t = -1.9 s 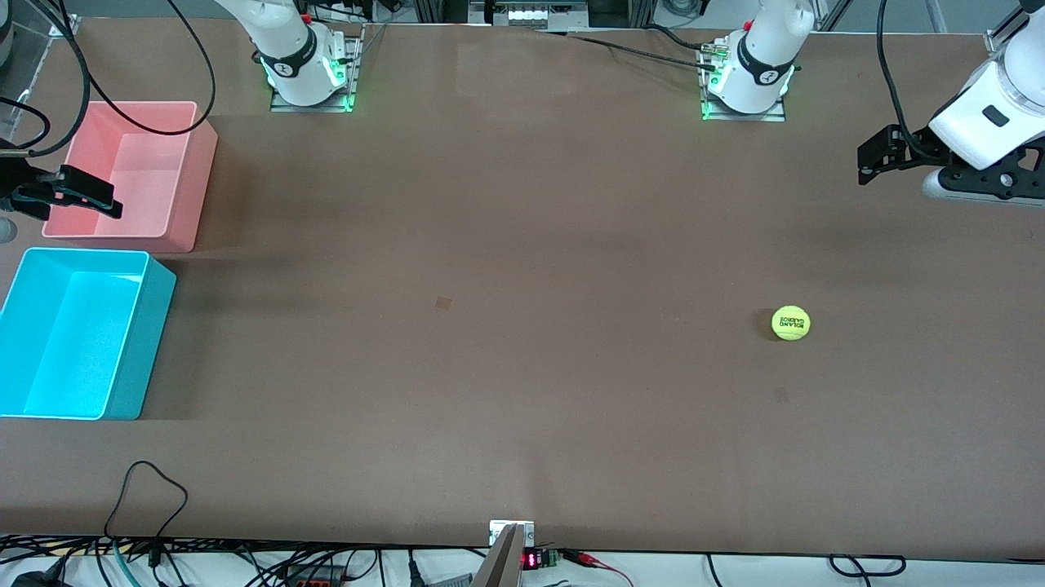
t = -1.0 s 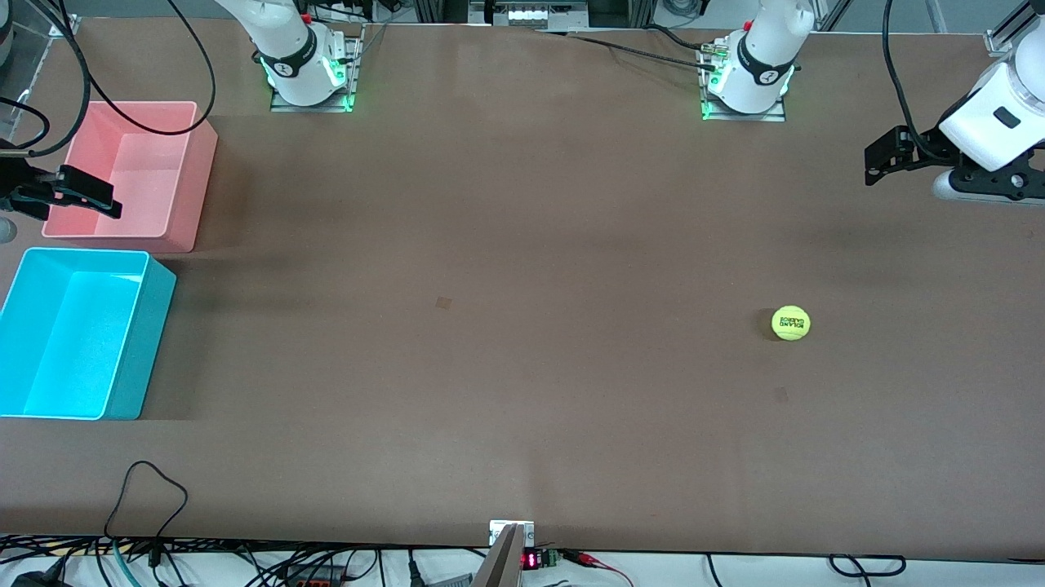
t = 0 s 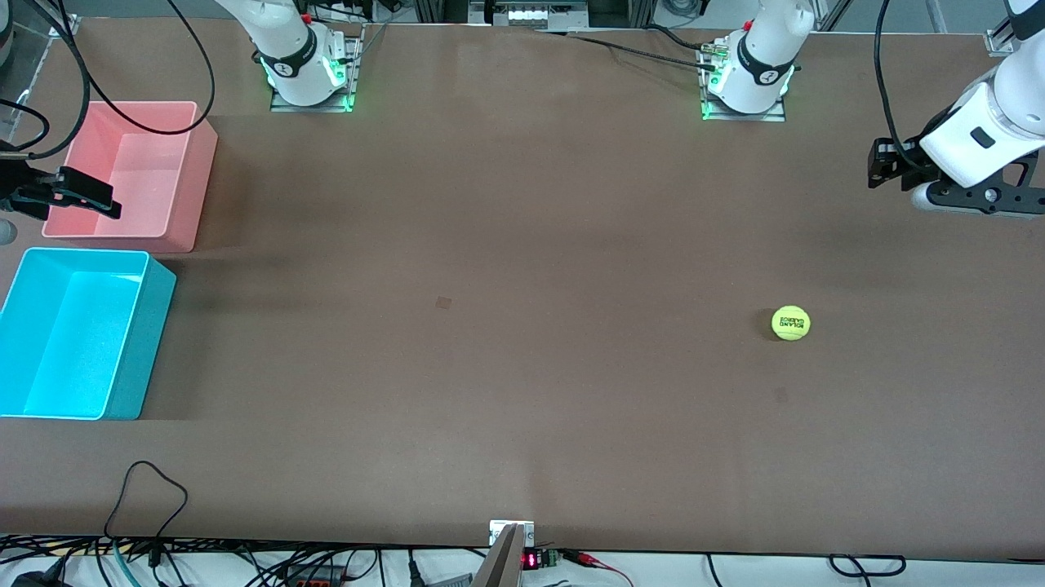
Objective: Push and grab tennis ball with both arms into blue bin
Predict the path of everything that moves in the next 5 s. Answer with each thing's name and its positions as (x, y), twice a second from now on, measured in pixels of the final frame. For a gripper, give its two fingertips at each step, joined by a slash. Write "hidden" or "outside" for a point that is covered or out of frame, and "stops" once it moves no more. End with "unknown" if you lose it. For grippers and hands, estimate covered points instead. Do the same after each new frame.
yellow tennis ball: (790, 323) (790, 323) (790, 323) (790, 323) (790, 323) (789, 323) (787, 323) (783, 323) (688, 315) (605, 307) (554, 295)
robot's left gripper: (871, 181)/(903, 184) (884, 180)/(884, 180) (879, 206)/(879, 207) (894, 255)/(895, 255) (877, 282)/(877, 282) (861, 307)/(861, 307) (865, 316)/(865, 316) (808, 323)/(808, 323) (776, 331)/(776, 332) (832, 306)/(832, 307) (833, 283)/(834, 284)
robot's right gripper: (50, 214)/(116, 213) (64, 223)/(128, 222) (74, 230)/(137, 228) (92, 229)/(154, 226) (92, 229)/(155, 226) (96, 229)/(158, 225) (97, 229)/(160, 225) (98, 228)/(160, 224) (99, 228)/(161, 225) (97, 228)/(160, 224) (130, 240)/(188, 234)

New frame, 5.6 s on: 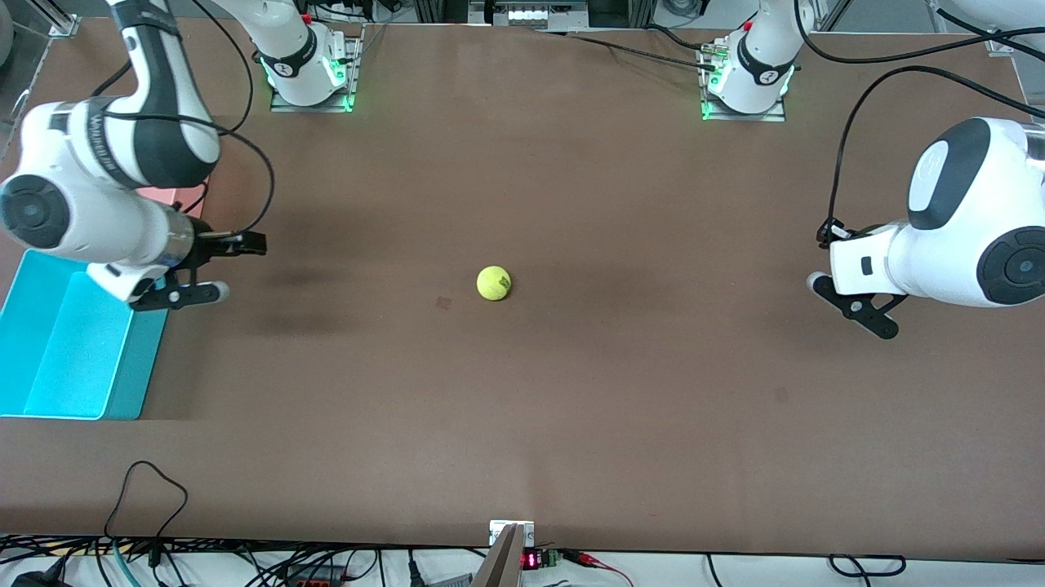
yellow tennis ball: (493, 282) (476, 274) stops
robot's left gripper: (826, 241)/(844, 253) (822, 231)/(880, 243) (863, 229)/(930, 236) (853, 218)/(922, 225) (820, 201)/(886, 208) (806, 185)/(872, 191) (824, 189)/(890, 193) (820, 193)/(885, 197) (812, 192)/(877, 197) stops
robot's right gripper: (209, 256)/(260, 249) (258, 237)/(306, 234) (325, 232)/(372, 232) (401, 231)/(445, 235) (438, 245)/(481, 249) (447, 256)/(489, 259) (451, 257)/(493, 259) (452, 263)/(493, 264) (451, 271)/(492, 270) stops

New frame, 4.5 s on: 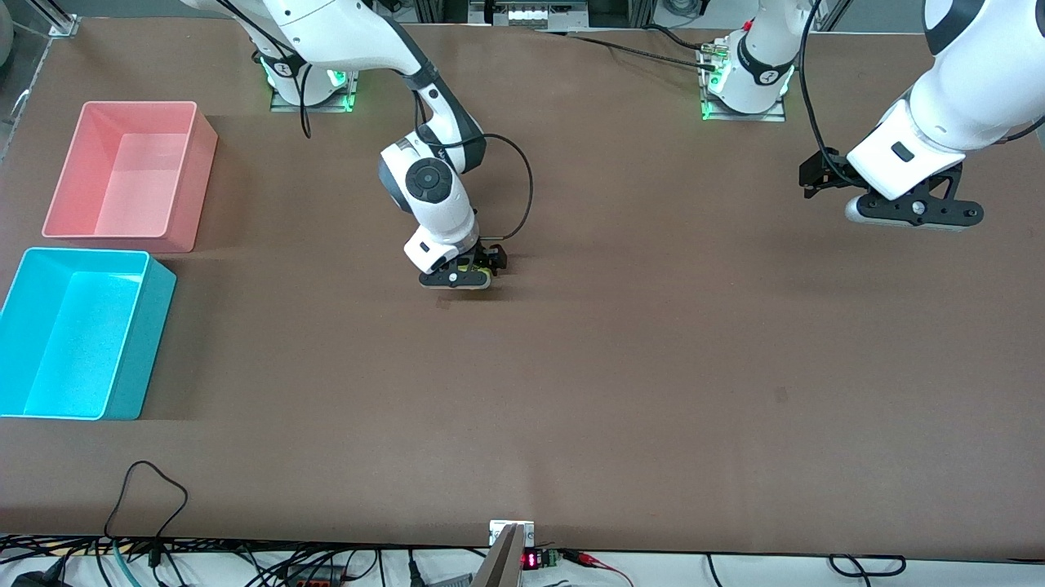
yellow tennis ball: (472, 272) (472, 272) (450, 280) (395, 298) (265, 290) (155, 282) (114, 285) (72, 288) (78, 285) (86, 278) (96, 276)
robot's left gripper: (810, 192)/(875, 197) (808, 189)/(873, 195) (804, 188)/(869, 194) (806, 188)/(871, 194) (808, 189)/(872, 194) (831, 195)/(894, 198) (870, 199)/(934, 204) stops
robot's right gripper: (452, 273)/(493, 272) (459, 275)/(489, 275) (456, 282)/(485, 280) (390, 297)/(424, 296) (237, 286)/(276, 283) (124, 275)/(161, 271) (65, 272)/(103, 267) (52, 292)/(88, 284) (70, 290)/(103, 282) (75, 279)/(107, 274) (87, 277)/(116, 271)

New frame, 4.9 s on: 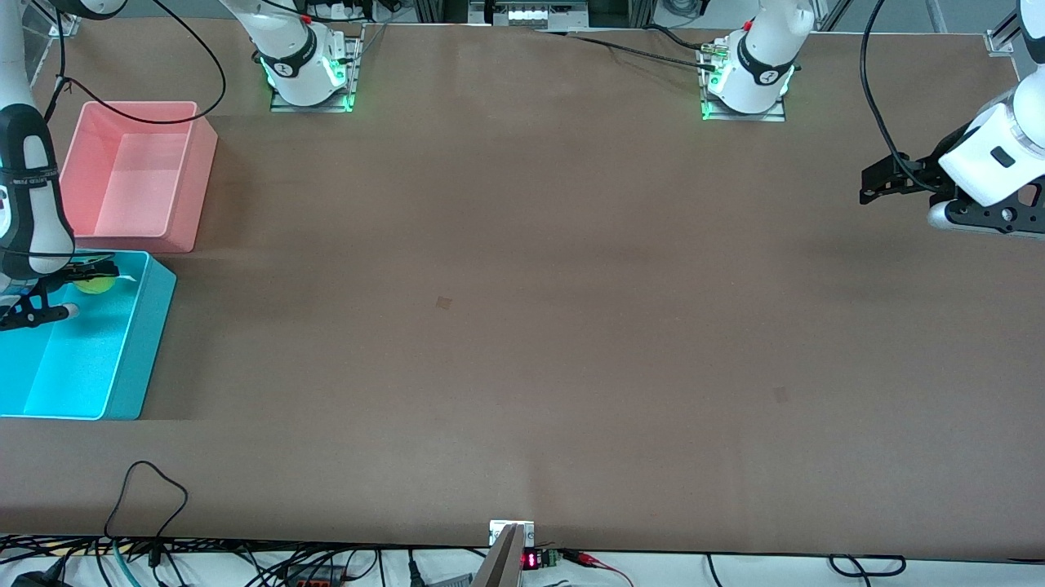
robot's right gripper: (84, 277)/(114, 271) (91, 278)/(120, 272) (91, 278)/(121, 272) (82, 279)/(124, 271) (85, 284)/(127, 276) (56, 309)/(104, 297) (16, 298)/(75, 279) (61, 243)/(128, 226) (102, 224)/(171, 212) (82, 221)/(151, 212) (67, 219)/(135, 213)

